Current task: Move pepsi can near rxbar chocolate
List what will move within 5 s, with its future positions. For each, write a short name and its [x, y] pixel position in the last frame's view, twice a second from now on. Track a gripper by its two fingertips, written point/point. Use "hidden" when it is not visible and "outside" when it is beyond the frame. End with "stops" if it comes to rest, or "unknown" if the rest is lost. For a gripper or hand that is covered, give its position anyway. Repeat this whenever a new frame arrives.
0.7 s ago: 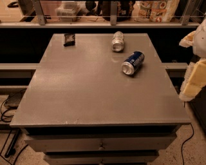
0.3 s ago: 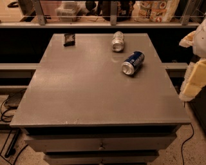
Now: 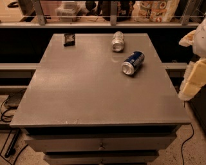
blue pepsi can: [133, 63] [133, 63] [133, 63] [133, 63] [133, 63] [133, 63] [133, 63] [133, 63] [133, 63] [132, 61] [129, 57]
robot gripper with yellow fingers: [184, 98]/[182, 90] [173, 93]/[173, 85] [159, 88]/[159, 80] [146, 84]/[148, 76] [140, 82]/[143, 75] [137, 80]/[139, 72] [133, 77]/[136, 70] [128, 74]/[131, 67] [127, 73]/[128, 64] [125, 70]/[125, 62] [122, 67]/[121, 60]

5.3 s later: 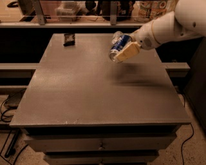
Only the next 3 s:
blue pepsi can: [121, 48] [115, 48] [102, 44] [90, 41] [83, 41] [80, 42] [79, 41]
robot gripper with yellow fingers: [117, 60]/[115, 52] [111, 59]/[110, 51] [98, 54]/[97, 47] [87, 51]/[86, 44] [80, 49]/[79, 43] [76, 51]/[75, 44] [75, 51]/[75, 43]

